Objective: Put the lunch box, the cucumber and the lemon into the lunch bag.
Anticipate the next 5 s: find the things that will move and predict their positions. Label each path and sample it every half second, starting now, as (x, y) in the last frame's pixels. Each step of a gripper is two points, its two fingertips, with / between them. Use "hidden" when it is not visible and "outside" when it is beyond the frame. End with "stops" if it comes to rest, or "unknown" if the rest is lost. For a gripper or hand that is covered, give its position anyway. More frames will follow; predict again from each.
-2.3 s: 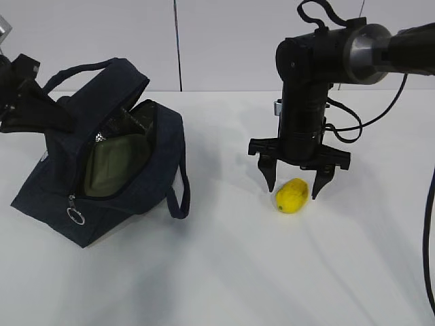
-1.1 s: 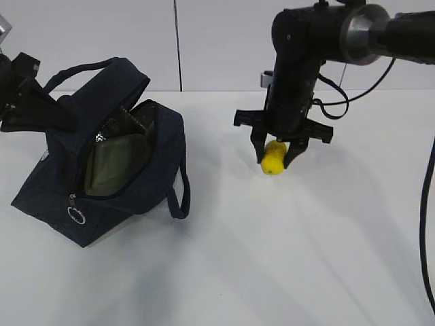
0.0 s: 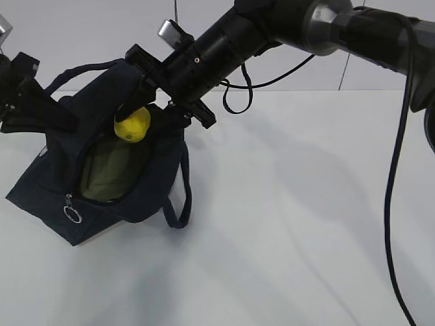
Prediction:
yellow lemon: (133, 124) (123, 147) (104, 155) stops
robot's left gripper: (79, 128)/(79, 128) (86, 120)/(86, 120) (84, 123)/(84, 123) (83, 124)/(83, 124) (82, 125)/(83, 125) (82, 125)/(82, 125) (82, 128)/(82, 128) (81, 129)/(81, 129) stops
robot's right gripper: (111, 122)/(133, 136) (115, 126)/(139, 139) (131, 107)/(157, 116) (152, 100)/(178, 105) (179, 153)/(206, 156) (146, 153)/(170, 161) (141, 169)/(165, 177) (158, 184)/(182, 190) (144, 165)/(166, 174) (144, 169)/(167, 176) (165, 170)/(187, 177)

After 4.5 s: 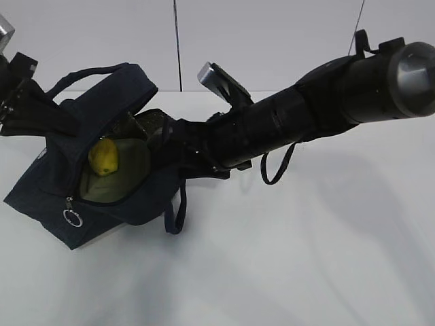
yellow lemon: (103, 157) (103, 157) (114, 158) (125, 159) (135, 160) hidden hidden hidden hidden hidden hidden
navy lunch bag: (99, 160) (99, 160) (111, 159) (124, 158) (136, 157) (187, 151) (239, 145) (244, 140) (246, 141) (248, 141) (250, 141)
green lunch box: (113, 171) (114, 171) (125, 170) (135, 168) (146, 166) hidden hidden hidden hidden (249, 155) (250, 154)
robot's left gripper: (80, 132)/(80, 132) (80, 132)/(80, 132) (80, 132)/(80, 132) (80, 133)/(80, 132) (97, 127)/(97, 127) (192, 122)/(192, 122) (223, 129)/(223, 129) (227, 131)/(227, 131) (231, 133)/(231, 133) (225, 131)/(225, 131) (226, 131)/(226, 130)
robot's right gripper: (144, 170)/(167, 177) (165, 170)/(188, 177) (158, 177)/(179, 187) (160, 186)/(161, 187) (187, 142)/(187, 142) (254, 119)/(254, 119) (258, 108)/(258, 108) (255, 98)/(255, 98) (251, 93)/(255, 92) (253, 105)/(259, 102) (263, 167)/(268, 164)

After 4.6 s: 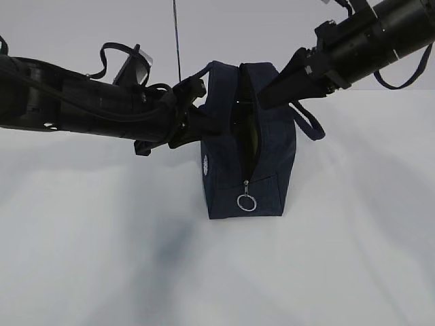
navy lunch bag: (248, 141) (250, 141) (252, 140) (254, 140) (254, 140) (254, 140) (254, 140) (256, 139) (258, 138) stops
green lunch box: (249, 155) (251, 154) (253, 154) (254, 153) (254, 153) (254, 153) (255, 153) (258, 152) (260, 151) stops
robot's left gripper: (224, 130)/(224, 130) (227, 132)/(228, 131) (230, 135)/(238, 128) (217, 135)/(229, 126) (213, 154)/(224, 156) (218, 140)/(230, 144) (222, 140)/(235, 143) (236, 140)/(236, 140) (238, 140)/(239, 140) stops
robot's right gripper: (254, 106)/(260, 104) (264, 182)/(269, 178) (263, 216)/(268, 208) (262, 233)/(268, 224) (258, 229)/(264, 221) (257, 233)/(263, 224) (256, 237)/(262, 229) (253, 225)/(259, 216) (251, 221)/(257, 213) (247, 218)/(252, 209) (241, 206)/(246, 197)

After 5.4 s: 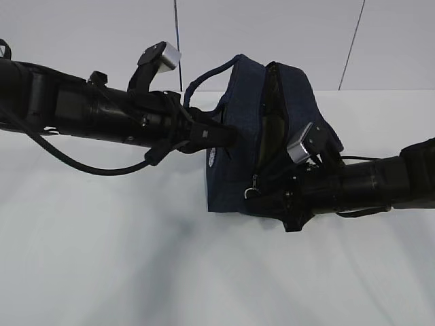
robot's right gripper: (240, 209)/(246, 200) (237, 216)/(241, 207) (233, 208)/(238, 199) (235, 207)/(238, 202) (238, 204)/(238, 204) (249, 207)/(249, 207) (255, 202)/(255, 202) (259, 192)/(259, 192) (259, 159)/(259, 159) (263, 127)/(263, 127) (262, 82)/(262, 82)

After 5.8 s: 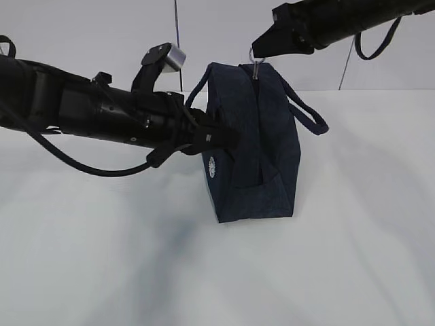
navy lunch bag: (253, 143) (253, 145) (251, 146) (249, 143) (246, 137) (245, 138) (245, 140) (244, 142) (235, 139) (218, 127) (204, 117)
robot's left gripper: (242, 143)/(242, 143) (234, 162)/(234, 162) (231, 162)/(231, 162) (222, 161)/(222, 161) (216, 159)/(216, 159) (215, 159)/(215, 159) (215, 159)/(215, 159) (214, 159)/(214, 159) (196, 153)/(196, 153) (180, 110)/(180, 110) (148, 85)/(148, 85)
robot's right gripper: (250, 51)/(250, 51) (241, 48)/(241, 48) (238, 60)/(238, 60) (248, 54)/(248, 54) (252, 34)/(252, 34) (252, 51)/(252, 51) (253, 59)/(253, 59) (254, 73)/(254, 73) (254, 74)/(254, 74) (275, 71)/(275, 71) (268, 63)/(268, 63)

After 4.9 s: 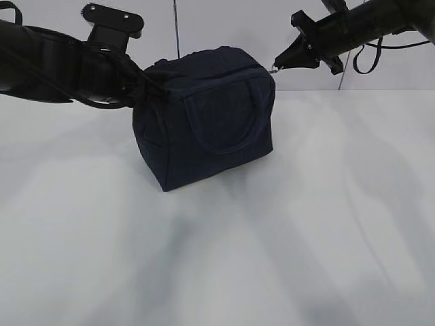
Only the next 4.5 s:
navy lunch bag: (204, 117) (203, 117) (202, 117) (202, 117) (204, 119) (213, 120) stops
robot's left gripper: (149, 85)/(149, 85) (149, 85)/(149, 85) (149, 85)/(149, 85) (150, 85)/(150, 85) (153, 86)/(153, 86) (172, 89)/(172, 89) (177, 91)/(177, 91) (175, 90)/(175, 90) (173, 89)/(176, 91) (170, 87)/(184, 92)
robot's right gripper: (270, 66)/(270, 66) (269, 68)/(269, 68) (264, 75)/(264, 75) (254, 88)/(254, 88) (264, 101)/(264, 101) (272, 110)/(272, 110) (268, 103)/(269, 103) (263, 100)/(271, 108) (279, 59)/(288, 65) (289, 48)/(300, 52)

